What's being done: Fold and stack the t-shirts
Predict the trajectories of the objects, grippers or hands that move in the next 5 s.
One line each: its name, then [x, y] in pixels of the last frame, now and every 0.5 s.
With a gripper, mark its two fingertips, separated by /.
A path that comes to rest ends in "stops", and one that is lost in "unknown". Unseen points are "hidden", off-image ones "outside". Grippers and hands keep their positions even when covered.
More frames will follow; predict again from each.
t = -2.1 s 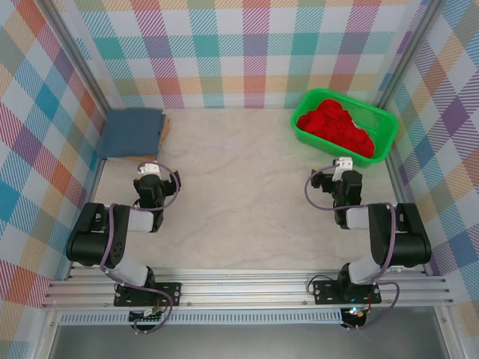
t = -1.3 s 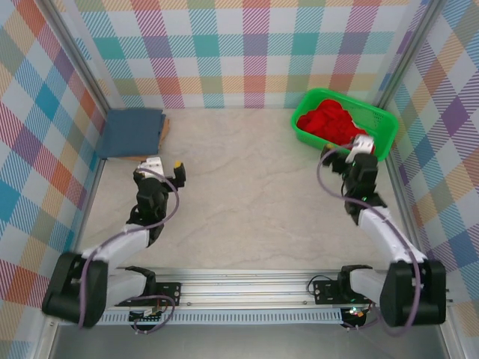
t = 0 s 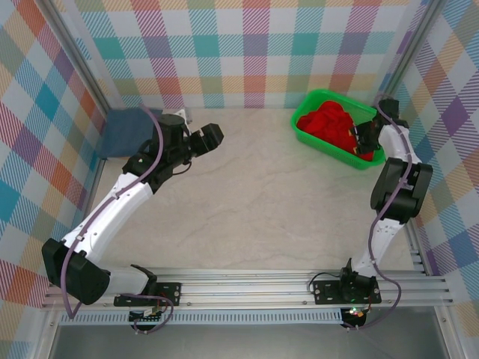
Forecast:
red t-shirt with teddy bear print: [335, 131] [335, 131] [335, 131] [337, 126] [342, 103] [313, 96] [243, 194] [241, 193] [240, 193] [240, 194] [243, 166]
robot's left gripper: [201, 140]/[219, 132] [206, 143]/[225, 135] [209, 144]/[228, 137] [210, 143]/[228, 136] [209, 141]/[227, 134] [183, 140]/[204, 131] [148, 160]/[171, 148] [175, 187]/[192, 179] [200, 156]/[217, 150] [215, 165]/[219, 164] [208, 136]/[208, 136]
robot's right gripper: [352, 135]/[355, 147] [351, 134]/[351, 146] [339, 137]/[339, 142] [352, 116]/[352, 116] [355, 44]/[355, 44] outside [184, 168]/[194, 173] [296, 165]/[304, 173] [305, 179]/[315, 186] [303, 172]/[308, 175] [307, 151]/[307, 151]

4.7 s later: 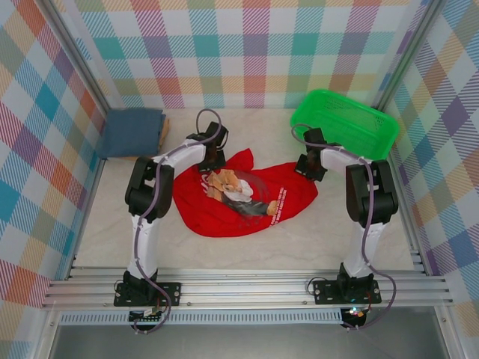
red t-shirt with teddy bear print: [240, 194] [245, 147] [236, 167] [228, 187] [225, 199] [225, 199] [225, 199] [227, 190] [214, 159] [215, 172] [216, 177]
robot's left gripper: [213, 166]/[214, 166] [198, 106]/[198, 105] [161, 69]/[162, 69] [164, 217]/[176, 208] [165, 178]/[178, 167] [182, 191]/[192, 186] [190, 188]/[191, 188] [186, 191]/[186, 191] [169, 112]/[169, 112] [163, 232]/[163, 232] [161, 212]/[161, 212]
robot's right gripper: [304, 174]/[304, 174] [309, 117]/[309, 117] [314, 76]/[314, 76] [300, 205]/[306, 210] [300, 187]/[308, 193] [300, 191]/[309, 197] [251, 179]/[259, 181] [238, 162]/[243, 165] [249, 128]/[255, 132] [274, 163]/[281, 167] [293, 181]/[299, 184]

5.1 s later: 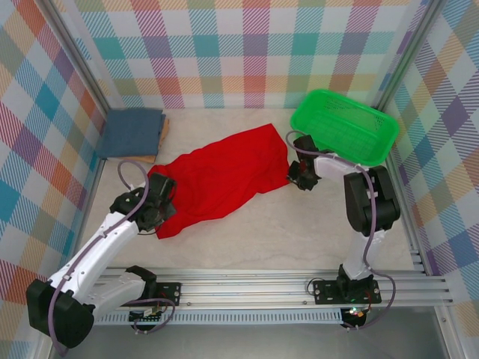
red t-shirt with teddy bear print: [216, 177] [215, 177] [204, 166] [226, 176] [228, 187] [228, 187] [228, 187] [228, 187] [225, 183] [231, 182] [232, 184]
robot's left gripper: [160, 212]/[160, 212] [160, 210]/[160, 210] [137, 164]/[137, 164] [150, 202]/[150, 202] [164, 232]/[164, 232] [164, 229]/[164, 229] [164, 228]/[164, 228] [164, 228]/[164, 228] [169, 222]/[169, 222] [189, 230]/[203, 223] [163, 224]/[176, 215]
robot's right gripper: [291, 180]/[297, 184] [289, 176]/[289, 176] [293, 129]/[293, 129] [309, 175]/[311, 177] [309, 192]/[316, 197] [291, 176]/[297, 181] [290, 177]/[295, 183] [290, 182]/[293, 186] [296, 165]/[296, 165] [321, 187]/[321, 187] [323, 196]/[324, 196]

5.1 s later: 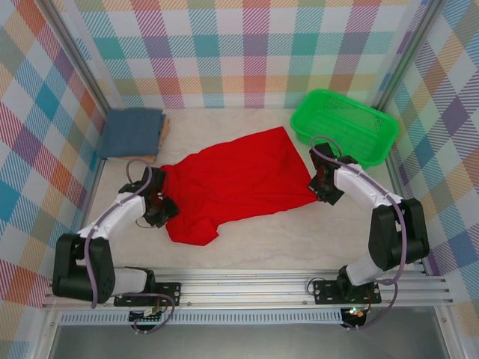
red t-shirt with teddy bear print: [232, 184] [230, 175] [225, 163] [233, 171] [237, 171] [239, 168] [239, 168] [239, 169] [237, 172] [232, 178] [231, 179]
robot's left gripper: [166, 220]/[174, 215] [165, 177]/[165, 177] [147, 146]/[147, 146] [154, 172]/[154, 171] [165, 152]/[165, 152] [162, 146]/[173, 139] [162, 196]/[171, 190] [171, 190]/[172, 189] [167, 204]/[167, 204] [159, 231]/[164, 225] [162, 233]/[170, 227]
robot's right gripper: [324, 196]/[324, 196] [323, 165]/[323, 165] [338, 137]/[338, 137] [330, 160]/[330, 160] [327, 157]/[327, 158] [322, 160]/[322, 160] [319, 164]/[319, 164] [319, 166]/[319, 166] [320, 166]/[320, 166] [319, 167]/[319, 167] [321, 173]/[321, 173]

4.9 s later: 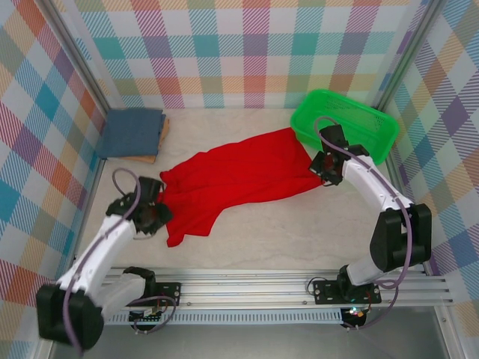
red t-shirt with teddy bear print: [231, 179] [231, 179] [231, 179] [231, 179] [220, 164] [212, 143] [211, 124] [210, 105] [165, 36] [218, 162] [231, 169]
robot's left gripper: [158, 223]/[166, 217] [163, 250]/[171, 245] [169, 241]/[176, 237] [171, 236]/[173, 235] [177, 174]/[177, 174] [118, 68]/[118, 68] [74, 12]/[74, 12] [116, 22]/[116, 22] outside [172, 191]/[172, 191] [185, 222]/[185, 222]
robot's right gripper: [321, 173]/[321, 173] [320, 172]/[320, 172] [319, 173]/[319, 173] [319, 173]/[319, 173] [320, 153]/[320, 153] [348, 82]/[348, 82] [364, 57]/[364, 57] [310, 30]/[310, 30] [339, 17]/[339, 17] [306, 165]/[306, 165] [330, 191]/[330, 191]

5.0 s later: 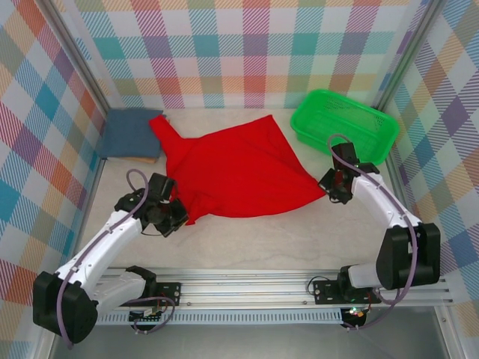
red t-shirt with teddy bear print: [231, 169] [232, 166] [233, 152] [225, 132] [220, 103] [215, 91] [224, 127] [237, 173] [229, 177] [219, 135] [226, 118]
robot's left gripper: [185, 221]/[185, 221] [197, 222]/[197, 222] [127, 108]/[128, 107] [92, 28]/[92, 28] [109, 7]/[109, 7] outside [174, 216]/[174, 216] [161, 234]/[161, 234] [133, 213]/[133, 213] [98, 70]/[98, 70] outside
robot's right gripper: [329, 191]/[329, 191] [343, 208]/[343, 208] [362, 115]/[362, 115] [377, 61]/[377, 61] [341, 34]/[342, 34] [365, 44]/[365, 44] [324, 200]/[324, 200] [322, 221]/[322, 221] [310, 217]/[310, 217] [358, 92]/[358, 92] [364, 47]/[364, 47]

